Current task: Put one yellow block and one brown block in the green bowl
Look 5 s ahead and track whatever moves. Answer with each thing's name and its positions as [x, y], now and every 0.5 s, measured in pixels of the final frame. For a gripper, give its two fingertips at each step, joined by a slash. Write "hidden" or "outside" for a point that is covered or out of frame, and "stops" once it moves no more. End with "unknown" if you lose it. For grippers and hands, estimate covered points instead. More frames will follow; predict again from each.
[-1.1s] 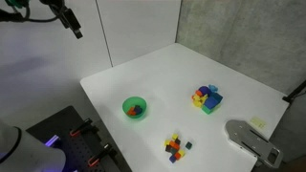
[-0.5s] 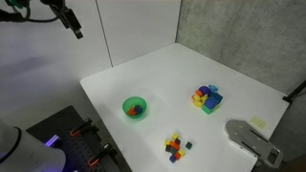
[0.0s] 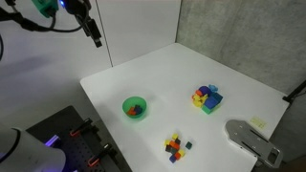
yellow block: [167, 143] [167, 143] [167, 143] [167, 143] [167, 143] [167, 143] [167, 143] [167, 143] [167, 143] [167, 141] [165, 135]
brown block: [168, 149] [168, 149] [168, 149] [168, 149] [168, 149] [168, 149] [168, 149] [168, 149] [168, 149] [168, 146] [167, 139]
gripper: [99, 47]/[90, 37] [125, 72]/[117, 60] [140, 99]/[133, 86] [153, 123]/[146, 109] [156, 127]/[149, 112] [160, 136]/[154, 122] [166, 147]/[161, 132] [169, 152]/[165, 136] [168, 153]/[164, 138] [167, 151]/[165, 142] [166, 140]/[164, 131]

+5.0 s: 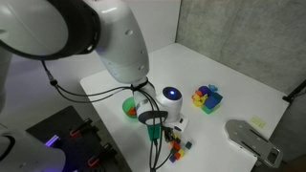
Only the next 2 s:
yellow block: [165, 135] hidden [134, 104] [129, 107] [129, 107]
brown block: [167, 139] [153, 115] [136, 108] stops
gripper: [166, 140]/[164, 131] [153, 116]/[150, 109] [135, 102]/[131, 93] [134, 99]/[129, 87] [142, 92]/[134, 80]

